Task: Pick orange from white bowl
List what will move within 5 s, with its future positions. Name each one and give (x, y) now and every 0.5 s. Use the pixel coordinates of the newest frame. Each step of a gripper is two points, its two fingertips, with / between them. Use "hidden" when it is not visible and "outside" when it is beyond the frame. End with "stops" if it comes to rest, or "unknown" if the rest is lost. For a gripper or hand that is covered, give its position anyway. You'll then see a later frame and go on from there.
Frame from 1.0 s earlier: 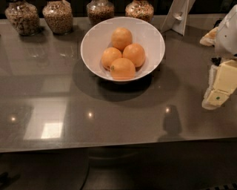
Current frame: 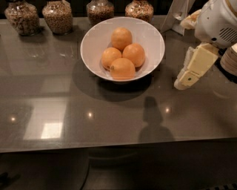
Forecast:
robot gripper: (178, 87)/(181, 25) (163, 73)/(168, 18) (147, 58)/(155, 10) (133, 49)/(145, 11) (121, 52)/(139, 29) (112, 43)/(131, 27) (110, 28)/(129, 16) (106, 30)/(128, 19) (102, 31)/(126, 21) (102, 33)/(127, 23) (103, 36)/(128, 25)

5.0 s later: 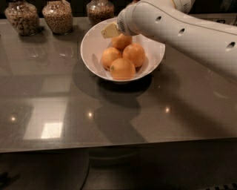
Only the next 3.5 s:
robot gripper: (103, 36)/(128, 25) (103, 38)/(128, 28) (105, 42)/(129, 32) (108, 43)/(131, 34) (109, 44)/(131, 35) (110, 43)/(131, 35) (111, 43)/(131, 36) (110, 41)/(130, 34)

